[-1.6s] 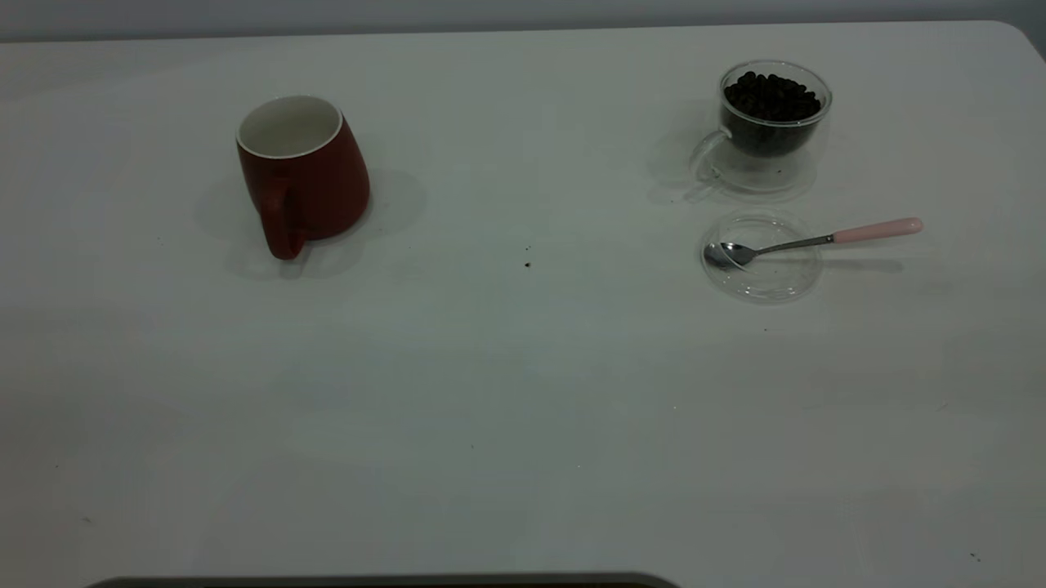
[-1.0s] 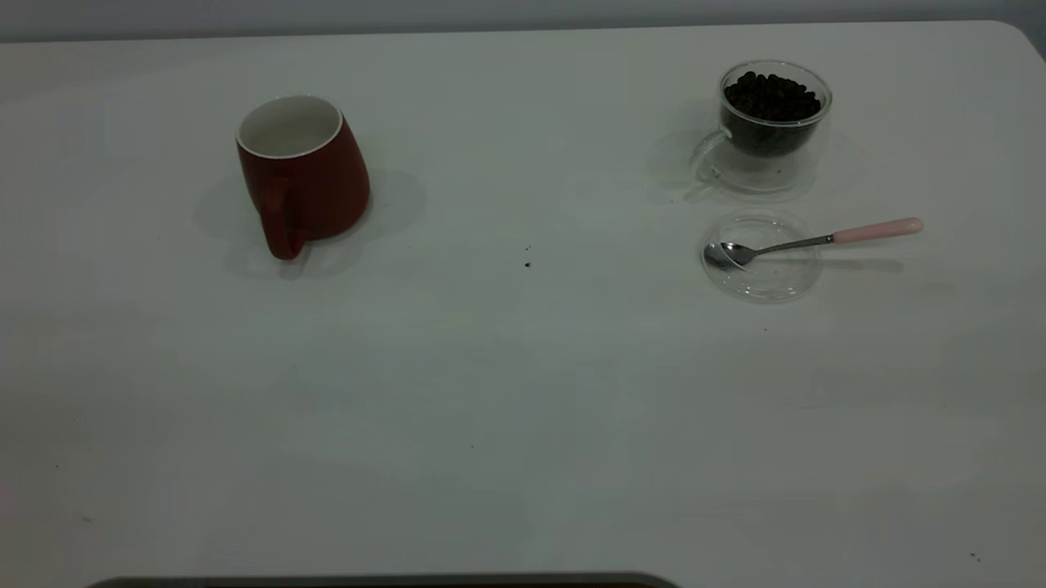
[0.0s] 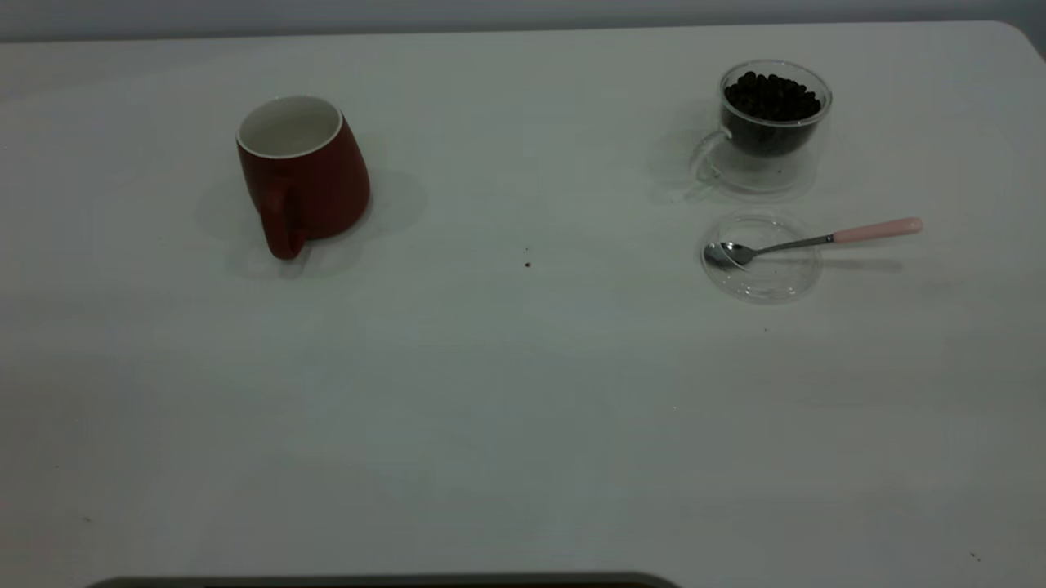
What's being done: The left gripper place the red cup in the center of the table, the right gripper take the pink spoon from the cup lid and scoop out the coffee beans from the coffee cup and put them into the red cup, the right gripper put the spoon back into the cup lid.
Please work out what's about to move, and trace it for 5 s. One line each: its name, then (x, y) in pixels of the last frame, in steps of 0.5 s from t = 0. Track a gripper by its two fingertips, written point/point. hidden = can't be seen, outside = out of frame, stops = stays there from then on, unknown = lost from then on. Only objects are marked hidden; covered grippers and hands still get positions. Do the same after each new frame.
red cup: (302, 173) (302, 173) (302, 173) (302, 173) (302, 173) (313, 173) (351, 171) (402, 169) (453, 166) (485, 165) (485, 165)
robot's left gripper: outside outside outside (7, 48)/(67, 85) (161, 93)/(170, 148) (198, 124)/(205, 172) (291, 136)/(294, 182) (397, 105)/(402, 154) (423, 117)/(427, 167) outside/(271, 36) outside

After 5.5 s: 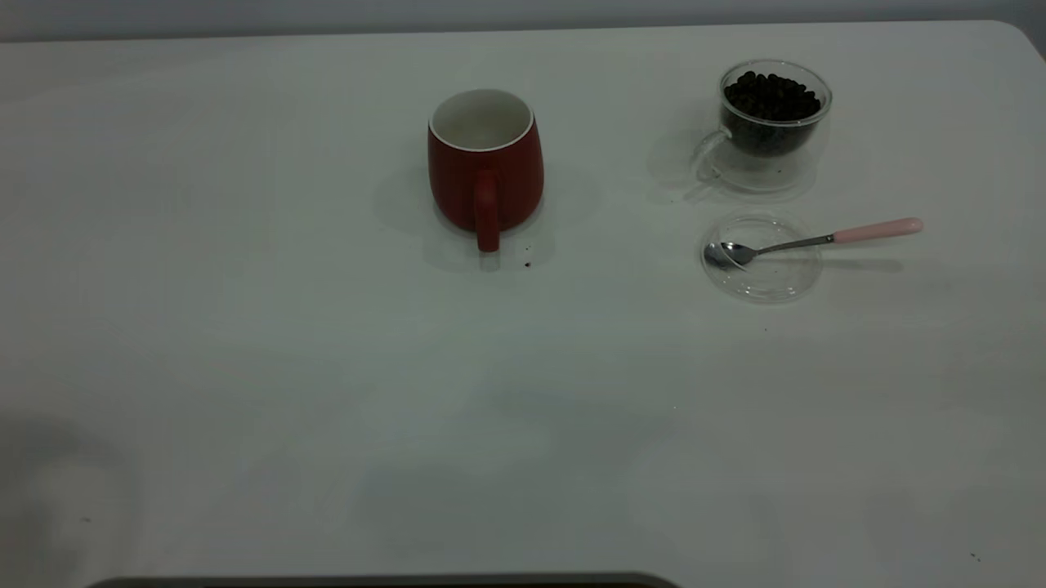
robot's right gripper: outside outside outside outside outside outside outside (981, 137)/outside (970, 154)/(1034, 171) (941, 164)/(978, 198) (899, 193)/(926, 234)

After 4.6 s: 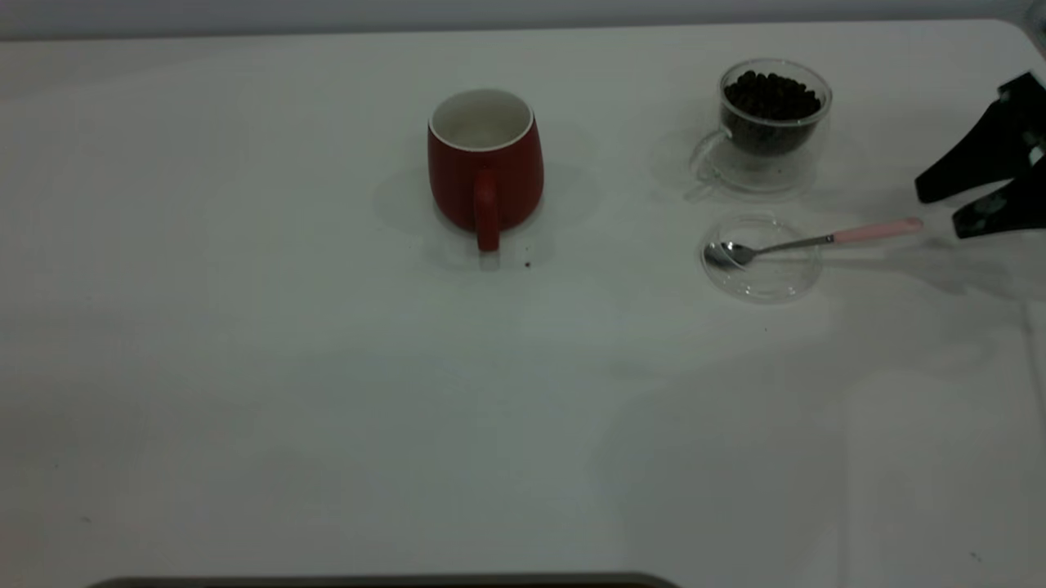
pink-handled spoon: (817, 242) (817, 242) (817, 242) (815, 240) (818, 231) (843, 153) (857, 48) (868, 64) (863, 85) (868, 85) (873, 83)
robot's right gripper: (927, 190)/(963, 224) (892, 191)/(918, 233) (852, 209)/(876, 251) (854, 226)/(870, 253) (855, 228)/(858, 235) (912, 161)/(915, 169) (913, 29)/(917, 37) (918, 47)/(922, 55) (900, 78)/(904, 87) (875, 97)/(879, 105) (908, 83)/(912, 92)

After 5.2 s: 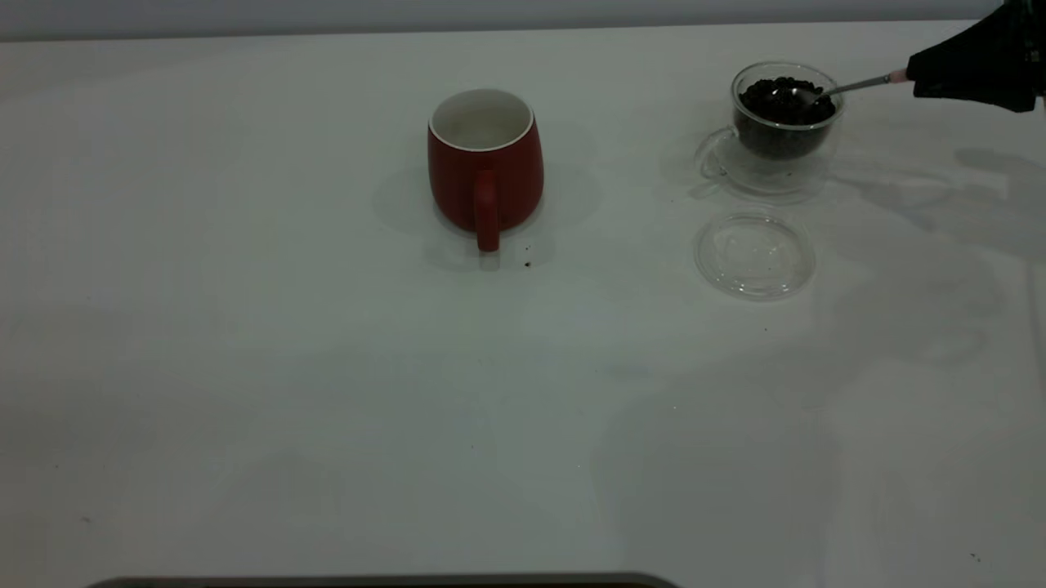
pink-handled spoon: (876, 82) (871, 86) (883, 88) (884, 64) (811, 35) (677, 20) (596, 39) (568, 77) (575, 75) (577, 69) (554, 52)
robot's right gripper: (918, 72)/(921, 81) (917, 78)/(921, 87) (930, 80)/(932, 91) (948, 52)/(948, 63) (876, 17)/(877, 28) (729, 9)/(731, 21) (640, 28)/(644, 39) (602, 61)/(608, 71) (602, 67)/(609, 74) (606, 55)/(614, 60) (584, 33)/(593, 35)

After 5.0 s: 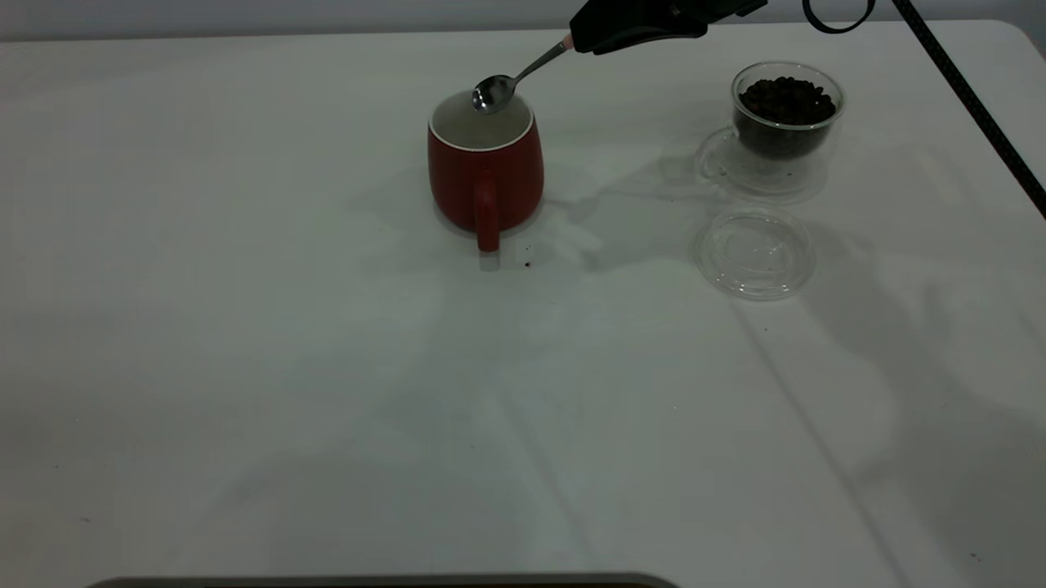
pink-handled spoon: (554, 52) (668, 38) (839, 93) (839, 182) (802, 217) (792, 233) (789, 243) stops
clear glass lid: (755, 255) (755, 255) (755, 255) (754, 254) (751, 253) (744, 250) (738, 247) stops
robot's right gripper: (584, 33)/(593, 35) outside (917, 87)/(924, 93) (895, 178)/(902, 184) (857, 210)/(863, 216) (831, 227)/(838, 236) (838, 245)/(859, 266) (826, 237)/(865, 266) (857, 197)/(903, 215) outside outside/(986, 25)

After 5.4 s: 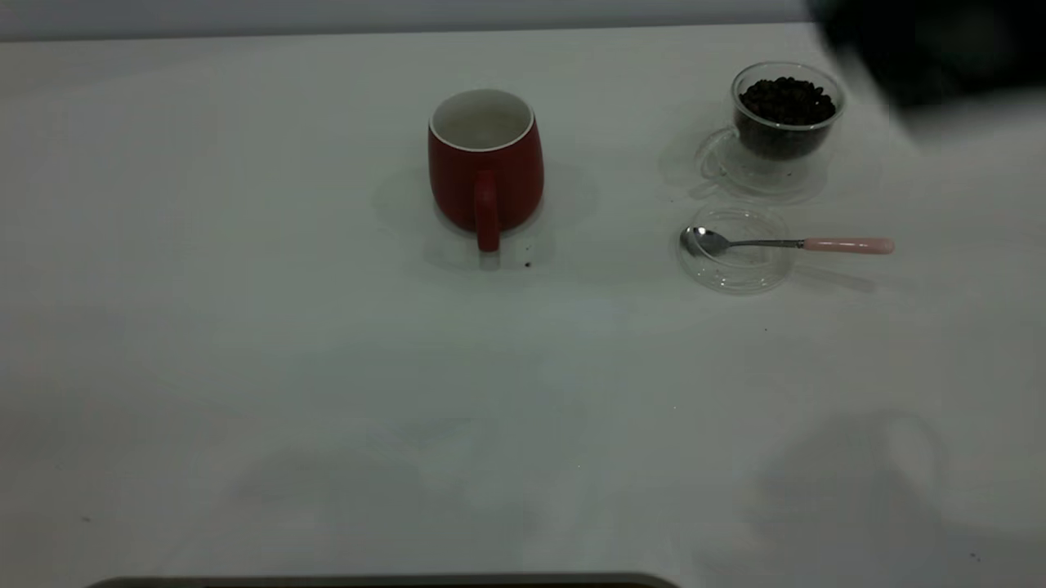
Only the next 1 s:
robot's right gripper: (838, 11)/(891, 76) outside outside

